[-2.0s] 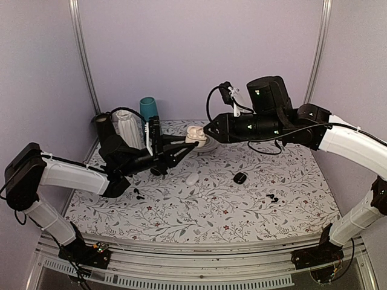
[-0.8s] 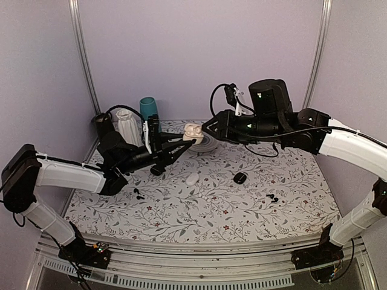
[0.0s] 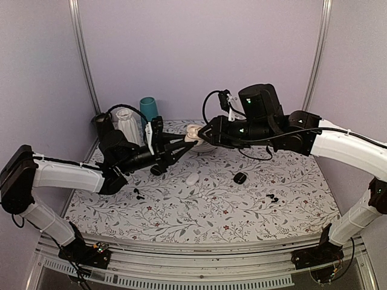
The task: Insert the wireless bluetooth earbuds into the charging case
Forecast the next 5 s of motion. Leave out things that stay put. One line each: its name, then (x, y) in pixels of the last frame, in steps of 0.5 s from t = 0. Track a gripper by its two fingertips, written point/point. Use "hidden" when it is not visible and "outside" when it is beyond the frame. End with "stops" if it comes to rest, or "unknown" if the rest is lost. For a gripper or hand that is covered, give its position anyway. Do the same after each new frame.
white charging case: (194, 135) (195, 137) (196, 137) (191, 129) (191, 134) (192, 137) (193, 140) (193, 140) (190, 138) (184, 136) (175, 135)
white earbud: (198, 133) (199, 135) (200, 135) (196, 127) (196, 131) (196, 135) (197, 138) (198, 138) (195, 137) (188, 136) (179, 135)
robot's left gripper: (191, 139)/(192, 143) (191, 141)/(193, 146) (192, 140)/(193, 145) (186, 133)/(187, 137) (186, 137)/(185, 141) (187, 140)/(186, 144) (188, 143)/(187, 146) (188, 142)/(186, 146) (184, 141)/(184, 146) (180, 142)/(181, 147) (171, 140)/(172, 145)
robot's right gripper: (199, 134)/(206, 135) (200, 133)/(206, 135) (201, 132)/(203, 132) (202, 131)/(210, 132) (202, 132)/(212, 131) (200, 136)/(210, 134) (199, 138)/(209, 134) (202, 137)/(214, 132) (226, 132)/(238, 133) (254, 145)/(267, 150) (273, 150)/(285, 156)

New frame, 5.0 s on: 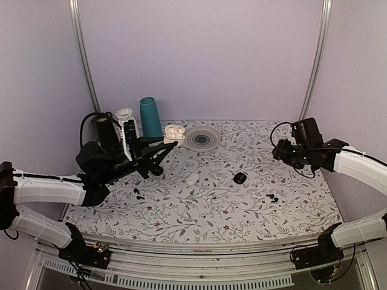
robot's right gripper: (274, 151)/(286, 157) (284, 158)/(296, 165) (277, 174)/(286, 178) (272, 169)/(279, 172) (272, 167)/(278, 169) (272, 169)/(276, 170) (258, 175)/(263, 175) (248, 175)/(254, 174) (251, 169)/(261, 170) (248, 169)/(259, 170) (250, 176)/(261, 177)

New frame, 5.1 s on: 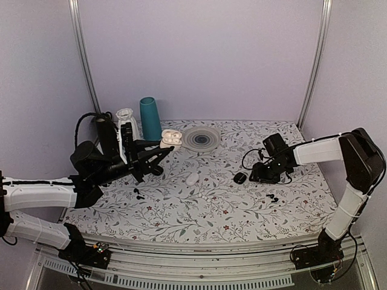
robot's right gripper: (250, 179)/(261, 181) (249, 178)/(261, 180) (253, 176)/(263, 177) (255, 174)/(263, 177) (258, 174)/(264, 177) (258, 174)/(263, 177) (257, 175)/(262, 177) (254, 174)/(259, 176) (250, 174)/(256, 175) stops

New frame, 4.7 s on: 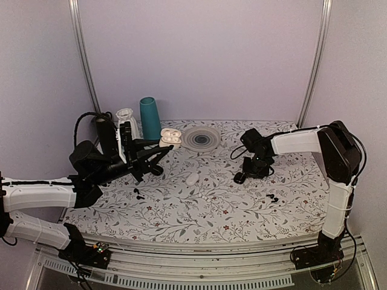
white charging case: (171, 139) (172, 140) (173, 139) (174, 138) (175, 137) (178, 138) (181, 137) (186, 140) (195, 137) (202, 137) (202, 136)
white earbud: (175, 139) (176, 140) (178, 139) (178, 138) (179, 137) (182, 137) (185, 135) (191, 139) (199, 135) (206, 135) hidden
white earbud: (248, 181) (248, 181) (248, 181) (248, 181) (248, 181) (248, 181) (248, 164) (231, 140) (216, 124) (204, 127) (200, 127)
robot's left gripper: (166, 143)/(168, 148) (167, 144)/(169, 149) (169, 144)/(170, 148) (169, 143)/(171, 148) (171, 142)/(173, 146) (174, 143)/(175, 147) (177, 142)/(179, 145) (183, 145)/(185, 148) (191, 142)/(193, 145) (199, 142)/(202, 146) (200, 142)/(202, 146)
robot's right gripper: (248, 175)/(254, 176) (248, 176)/(254, 176) (248, 176)/(254, 176) (248, 176)/(254, 176) (250, 176)/(253, 177) (253, 179)/(256, 180) (249, 160)/(252, 160) (231, 134)/(234, 135) (217, 117)/(220, 118) (203, 120)/(207, 120) (199, 121)/(202, 121)

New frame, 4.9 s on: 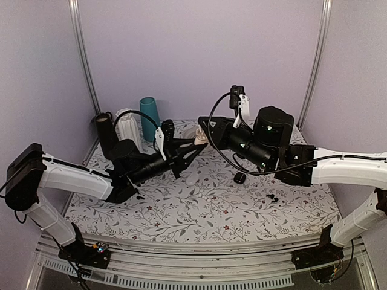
white charging case: (203, 137) (202, 136) (202, 136) (201, 136) (200, 136) (199, 133) (197, 132) (195, 133) (190, 137) (186, 143) (186, 148)
white earbud: (200, 127) (199, 129) (198, 131) (197, 131) (198, 131) (197, 130) (195, 130) (192, 131) (187, 136) (181, 142) (182, 147)
robot's left gripper: (200, 142)/(202, 146) (200, 140)/(202, 144) (201, 142)/(203, 147) (200, 141)/(202, 145) (199, 141)/(202, 144) (197, 138)/(200, 142) (195, 137)/(198, 140) (194, 138)/(196, 142) (185, 139)/(188, 143) (179, 145)/(180, 150) (181, 151)/(181, 157)
robot's right gripper: (200, 120)/(203, 120) (199, 125)/(203, 125) (199, 124)/(203, 124) (198, 124)/(202, 125) (198, 125)/(202, 125) (199, 124)/(203, 124) (197, 129)/(203, 129) (194, 129)/(203, 130) (205, 121)/(216, 123) (210, 121)/(217, 121) (193, 140)/(196, 141)

